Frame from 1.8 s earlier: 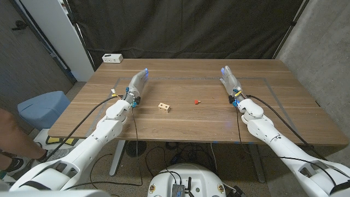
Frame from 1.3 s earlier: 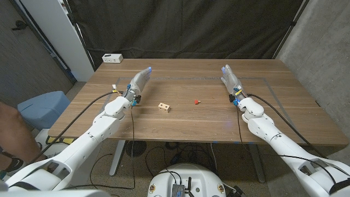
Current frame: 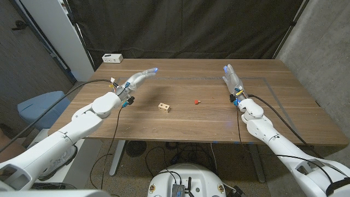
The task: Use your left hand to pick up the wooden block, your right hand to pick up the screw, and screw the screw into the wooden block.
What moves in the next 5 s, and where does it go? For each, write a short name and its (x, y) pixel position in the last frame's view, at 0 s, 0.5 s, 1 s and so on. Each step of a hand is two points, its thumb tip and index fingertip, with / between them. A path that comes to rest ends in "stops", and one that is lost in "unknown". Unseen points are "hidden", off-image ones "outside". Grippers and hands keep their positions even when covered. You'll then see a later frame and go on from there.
left robot hand: (154, 74)/(157, 69) (157, 79)/(159, 72) (159, 85)/(161, 76) (161, 92)/(164, 81) (160, 98)/(165, 85) (159, 104)/(166, 89) (159, 107)/(167, 91) (159, 109)/(169, 94) (159, 110)/(170, 96) (159, 111)/(171, 98) (160, 112)/(172, 101)
right robot hand: (223, 77)/(225, 67) (223, 77)/(225, 68) (223, 78)/(225, 69) (224, 79)/(226, 69) (225, 80)/(227, 70) (225, 80)/(227, 71) (225, 82)/(227, 72) stops

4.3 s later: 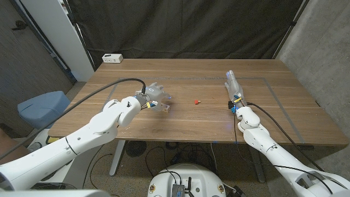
left robot hand: (159, 111)/(171, 97) (160, 112)/(171, 100) (161, 113)/(172, 102) (161, 114)/(173, 103) (162, 115)/(173, 104) (162, 115)/(173, 104) (161, 114)/(172, 105) stops

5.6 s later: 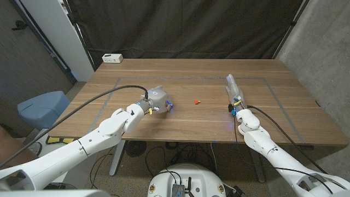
wooden block with holes: (166, 107) (167, 102) (169, 97) (171, 92) (175, 88) (178, 84) (180, 82) (181, 79) stops
left robot hand: (165, 112)/(172, 106) (167, 107)/(173, 101) (168, 103)/(174, 96) (171, 98)/(176, 91) (176, 94)/(179, 86) (180, 89)/(183, 82) (182, 85)/(184, 78) (183, 83)/(184, 74) (184, 80)/(184, 73) stops
right robot hand: (226, 86)/(227, 77) (225, 85)/(225, 75) (224, 84)/(223, 74) (222, 81)/(221, 73) (218, 78)/(220, 72) (214, 76)/(218, 72) (212, 77)/(217, 72) (211, 79)/(215, 73) (210, 81)/(214, 74) (209, 84)/(213, 76) (208, 86)/(211, 77)

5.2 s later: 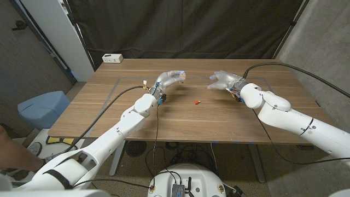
right robot hand: (208, 88)/(211, 78) (206, 90)/(208, 80) (205, 93)/(205, 82) (203, 95)/(203, 84) (202, 97)/(200, 86) (200, 99)/(196, 88) (199, 101)/(194, 90) (198, 102)/(192, 91) (198, 103)/(191, 92) stops

